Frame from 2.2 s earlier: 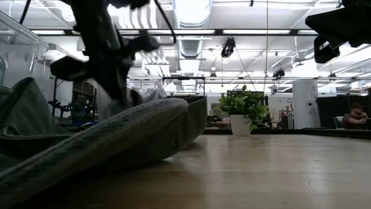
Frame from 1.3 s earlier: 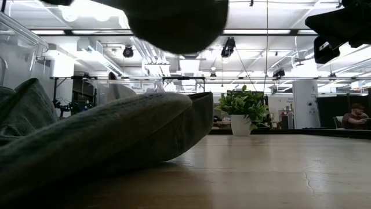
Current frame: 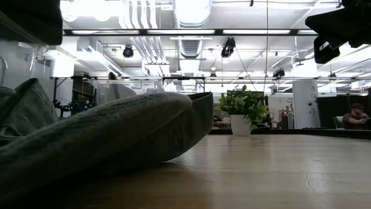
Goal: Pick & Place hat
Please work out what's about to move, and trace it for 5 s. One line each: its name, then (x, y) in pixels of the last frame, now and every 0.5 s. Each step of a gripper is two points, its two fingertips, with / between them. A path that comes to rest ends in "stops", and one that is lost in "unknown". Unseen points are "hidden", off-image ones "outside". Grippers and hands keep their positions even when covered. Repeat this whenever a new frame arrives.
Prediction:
clear plastic bin: (12, 81) (5, 86) (16, 80) (16, 80) (16, 80) (16, 80) (16, 80) (16, 80) (16, 80) (11, 83) (9, 84)
robot's left gripper: outside outside outside outside outside outside outside outside outside (80, 46)/(107, 26) (73, 69)/(95, 61)

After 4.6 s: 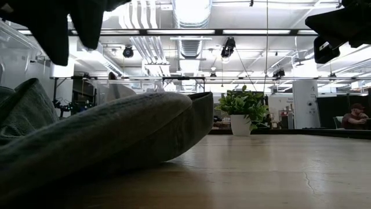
gray-green denim cap: (64, 139) (64, 139) (64, 139) (64, 142) (71, 154) (106, 154) (113, 152) (113, 149) (80, 139) (57, 98) (80, 44)
olive corduroy cap: (117, 132) (117, 132) (117, 132) (115, 133) (110, 134) (122, 134) (125, 134) (125, 133) (113, 122) (93, 98) (120, 49)
robot's left gripper: (72, 55)/(98, 40) (71, 71)/(91, 67) (62, 72)/(80, 73) (54, 90)/(74, 90) (19, 85)/(42, 86) outside/(26, 76) (25, 101)/(50, 101) (41, 109)/(43, 109) (64, 71)/(64, 71) (83, 17)/(83, 17) outside

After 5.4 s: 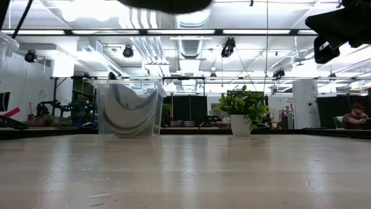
gray-green denim cap: (157, 0) hidden (9, 9) hidden (5, 36) (10, 36) (15, 36) stops
olive corduroy cap: (171, 2) hidden hidden hidden hidden hidden (9, 32) stops
clear plastic bin: (1, 81) (1, 81) (1, 81) (1, 81) (8, 83) (19, 83) (24, 81) stops
robot's left gripper: outside outside outside outside outside outside outside (66, 7)/outside outside outside outside

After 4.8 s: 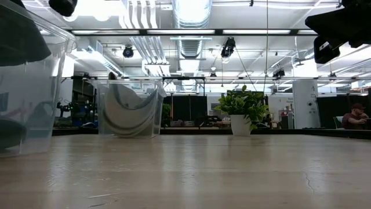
robot's left gripper: outside outside (72, 20)/(58, 8) (80, 36)/(71, 28) (81, 43)/(72, 36) stops

